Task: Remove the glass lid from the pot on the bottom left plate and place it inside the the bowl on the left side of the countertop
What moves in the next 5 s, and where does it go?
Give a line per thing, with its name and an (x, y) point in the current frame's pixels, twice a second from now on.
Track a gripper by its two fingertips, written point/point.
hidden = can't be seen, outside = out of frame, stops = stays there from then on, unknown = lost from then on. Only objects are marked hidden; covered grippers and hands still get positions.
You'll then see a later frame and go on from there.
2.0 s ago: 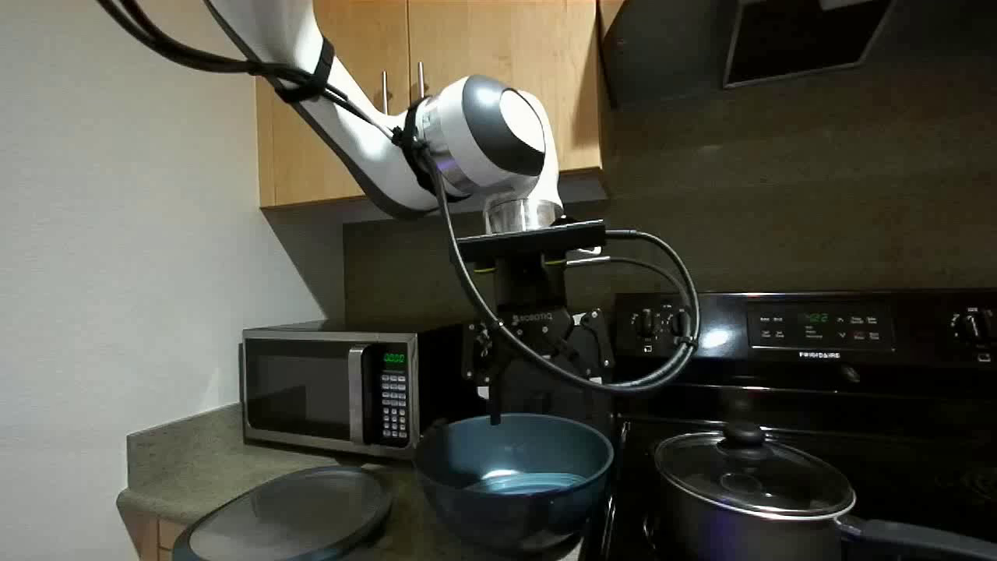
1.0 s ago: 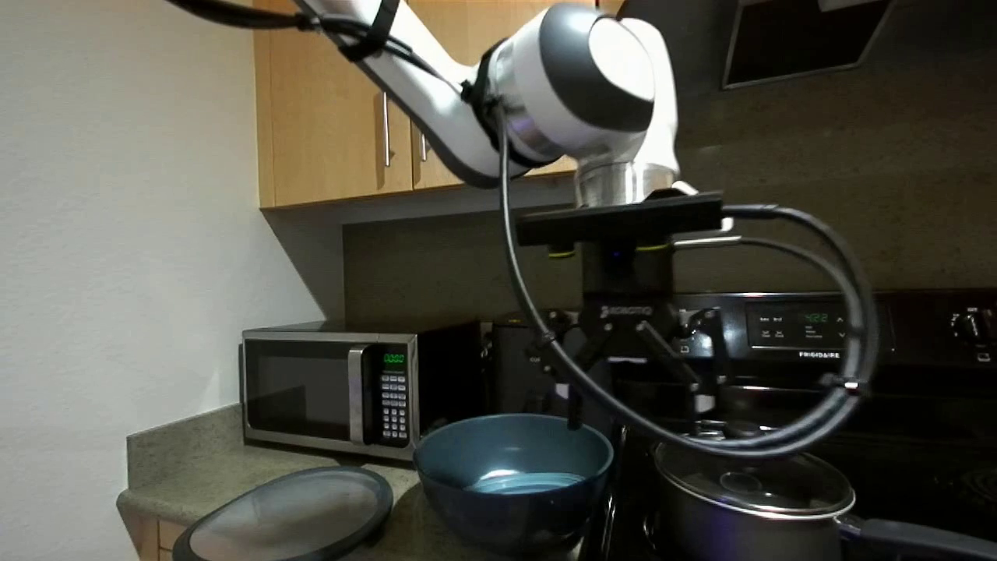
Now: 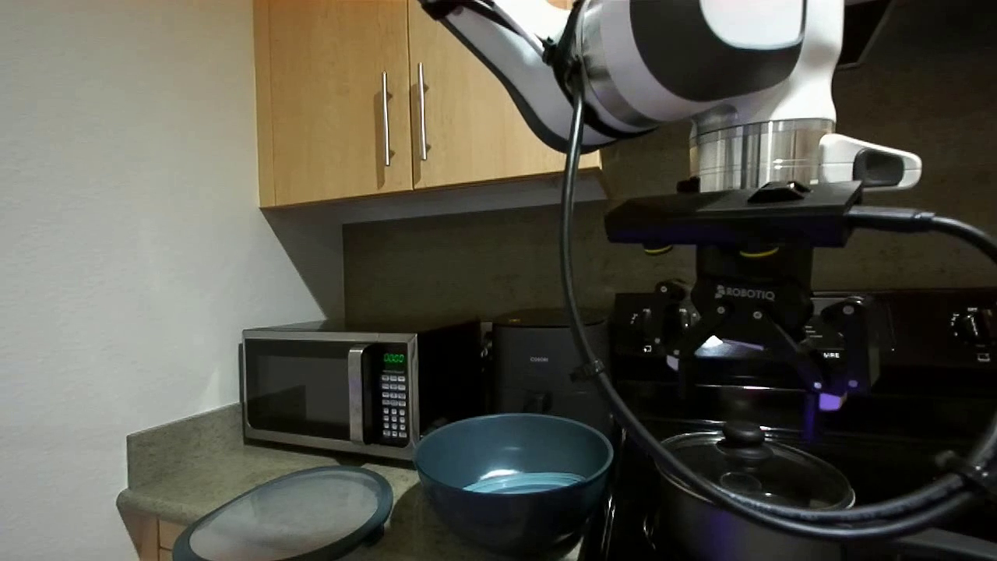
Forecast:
black two-finger gripper: (685, 421)/(810, 438) (718, 416)/(826, 433) (703, 396)/(794, 417) (707, 401)/(794, 425) (690, 410)/(772, 439) (709, 422)/(791, 451) (723, 430)/(805, 459) (710, 428)/(791, 456) (709, 434)/(785, 461) (720, 444)/(784, 467) (740, 452)/(765, 461)

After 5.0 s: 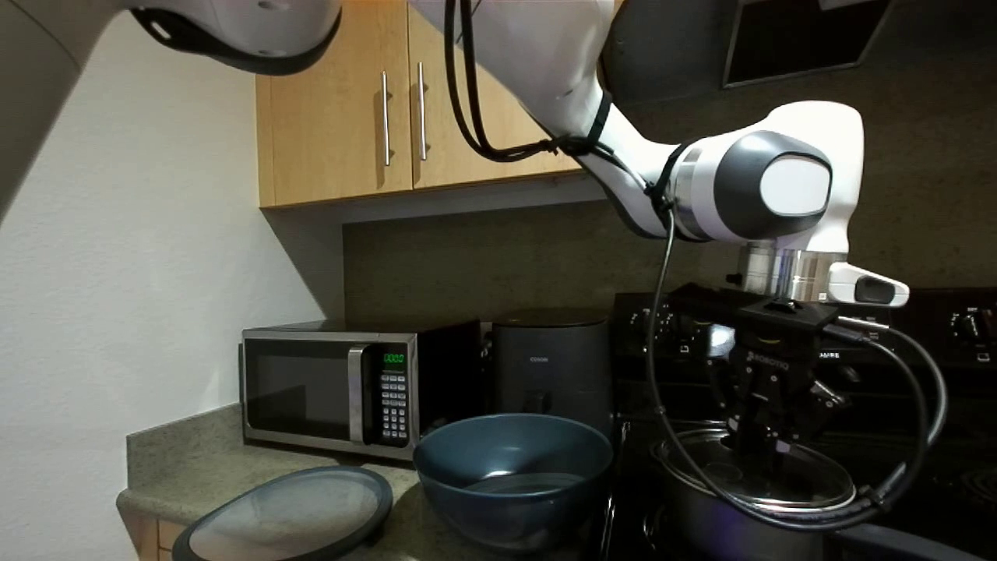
glass lid with black knob: (757, 469) (757, 469) (757, 469) (756, 469) (757, 469) (757, 469) (758, 469) (763, 471) (766, 472) (758, 453) (730, 420)
black two-finger gripper: (740, 452)/(765, 461) (727, 448)/(797, 474) (723, 437)/(813, 468) (727, 422)/(815, 450) (722, 415)/(807, 438) (705, 418)/(789, 438) (713, 430)/(793, 448) (732, 439)/(779, 450) (735, 439)/(779, 452) (727, 421)/(769, 432) (705, 392)/(742, 401)

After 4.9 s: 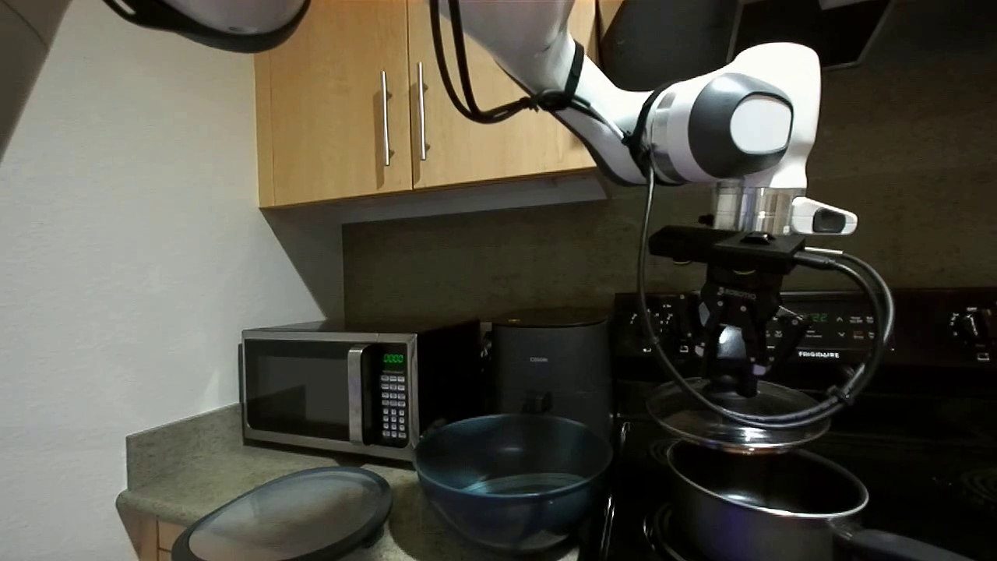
glass lid with black knob: (738, 413) (708, 439) (666, 451) (618, 446) (570, 433) (542, 437) (521, 447) (508, 466) (508, 489) (509, 499) (509, 499)
black two-finger gripper: (712, 385)/(749, 394) (686, 412)/(720, 420) (646, 425)/(674, 432) (597, 420)/(625, 426) (546, 410)/(579, 412) (518, 415)/(552, 416) (498, 426)/(531, 427) (488, 445)/(520, 446) (487, 461)/(533, 462) (484, 449)/(545, 451) (481, 432)/(542, 435)

